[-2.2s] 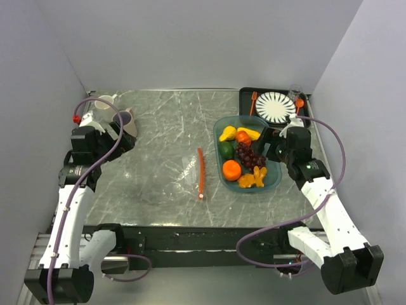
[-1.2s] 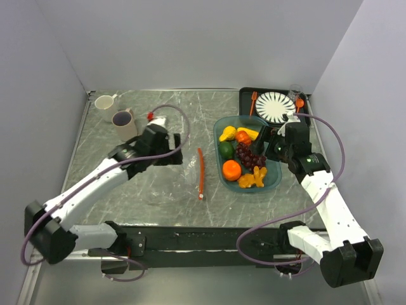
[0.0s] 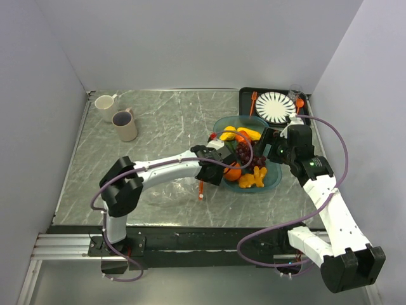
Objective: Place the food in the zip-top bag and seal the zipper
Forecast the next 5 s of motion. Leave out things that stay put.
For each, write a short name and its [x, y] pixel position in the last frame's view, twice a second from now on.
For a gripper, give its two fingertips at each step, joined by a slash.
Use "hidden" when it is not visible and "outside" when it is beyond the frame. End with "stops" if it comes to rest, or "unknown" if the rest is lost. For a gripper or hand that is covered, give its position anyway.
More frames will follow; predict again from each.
clear zip-top bag with orange zipper: [174, 175] [174, 175] [172, 174] [168, 172] [165, 169] [165, 168] [167, 166] [169, 164] [165, 164] [159, 165] [166, 166]
robot's left gripper: [189, 173]/[210, 179] [192, 173]/[207, 177] [193, 172]/[198, 173] [188, 164]/[188, 164] [181, 158]/[181, 158] [180, 158]/[180, 158] [177, 154]/[177, 154] [152, 147]/[152, 147] [158, 151]/[158, 151] [163, 152]/[163, 152] [175, 154]/[175, 154]
robot's right gripper: [254, 148]/[273, 153] [254, 148]/[273, 153] [254, 149]/[273, 154] [238, 151]/[251, 156] [202, 153]/[212, 158] [190, 150]/[200, 154] [188, 158]/[188, 158] [191, 160]/[191, 160] [195, 156]/[210, 157] [234, 139]/[254, 143] [240, 155]/[260, 155]

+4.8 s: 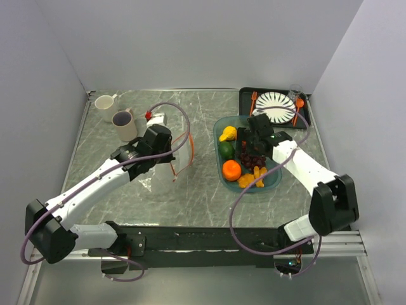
bunch of purple grapes: [250, 157] [250, 157] [250, 156] [235, 149] [220, 142] [204, 136] [197, 152] [194, 162] [193, 164] [190, 165] [188, 167]
robot's right gripper: [239, 152]/[259, 153] [238, 157]/[257, 157] [245, 157]/[248, 157] [243, 145]/[248, 146] [225, 139]/[228, 141] [198, 132]/[200, 134] [190, 147]/[192, 149] [191, 160]/[195, 160] [187, 164]/[191, 163] [182, 169]/[186, 167] [177, 158]/[190, 156]

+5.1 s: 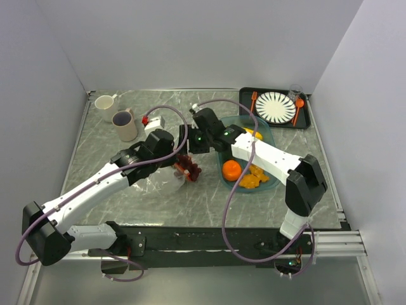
clear zip-top bag with orange zipper: [165, 172] [165, 174] [162, 179] [161, 180] [161, 180] [162, 170] [163, 156] [164, 147] [161, 161] [164, 161] [164, 159]
bunch of purple grapes: [187, 167] [169, 176] [169, 182] [168, 183] [168, 183] [168, 176] [167, 167] [164, 161] [150, 177] stops
robot's left gripper: [175, 155]/[175, 155] [176, 158]/[176, 158] [169, 169]/[169, 169] [164, 171]/[164, 171] [163, 169]/[163, 169] [163, 169]/[163, 169] [161, 164]/[161, 164] [139, 137]/[139, 137] [151, 152]/[151, 152] [160, 150]/[160, 150] [163, 151]/[163, 151]
robot's right gripper: [177, 152]/[190, 151] [190, 160]/[200, 160] [189, 171]/[199, 171] [187, 176]/[197, 177] [186, 180]/[195, 181] [185, 181]/[189, 181] [188, 166]/[188, 166] [175, 138]/[175, 138] [186, 153]/[192, 153] [219, 138]/[240, 142] [243, 157]/[263, 164]

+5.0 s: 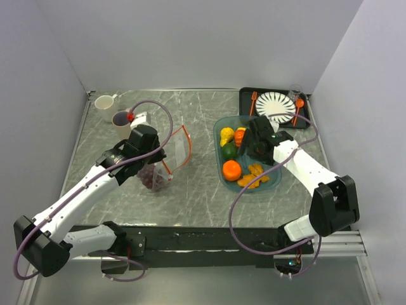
orange-yellow ginger root: [253, 177] [253, 177] [253, 175] [252, 172] [247, 165] [232, 153] [195, 144] [183, 151] [174, 146] [169, 160] [168, 163]
robot's right gripper: [242, 155]/[262, 162] [246, 166]/[265, 172] [248, 170]/[261, 173] [255, 167]/[255, 167] [253, 160]/[253, 160] [233, 145]/[233, 145] [188, 135]/[188, 135] [179, 146]/[180, 146] [173, 135]/[181, 137] [186, 138]/[201, 140] [228, 134]/[245, 140]

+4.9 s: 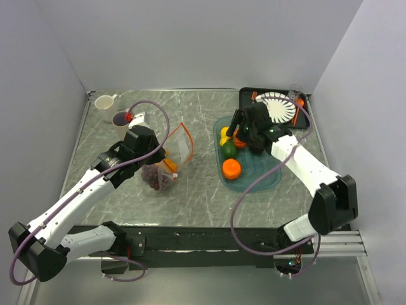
small red-orange pumpkin: [240, 140] [240, 140] [240, 140] [240, 140] [241, 140] [233, 137] [197, 144] [185, 148] hidden hidden hidden
robot's right gripper: [227, 133]/[243, 139] [231, 132]/[248, 135] [234, 135]/[250, 138] [236, 138]/[248, 140] [237, 137]/[249, 139] [228, 134]/[239, 138] [193, 144]/[203, 144] [180, 147]/[192, 147] [185, 142]/[204, 141] [223, 133]/[243, 138] [237, 133]/[257, 138]

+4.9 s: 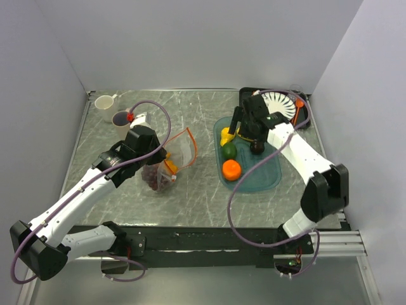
long yellow corn cob: [250, 135] [250, 135] [250, 135] [250, 135] [249, 138] [248, 138] [247, 138] [242, 133] [230, 135] [216, 144] [200, 148]
robot's right gripper: [233, 132]/[253, 138] [241, 131]/[261, 133] [240, 129]/[259, 125] [242, 135]/[259, 130] [243, 138]/[254, 136] [240, 148]/[253, 146] [244, 145]/[252, 145] [240, 140]/[249, 141] [227, 143]/[235, 143] [214, 152]/[222, 152] [198, 160]/[206, 160]

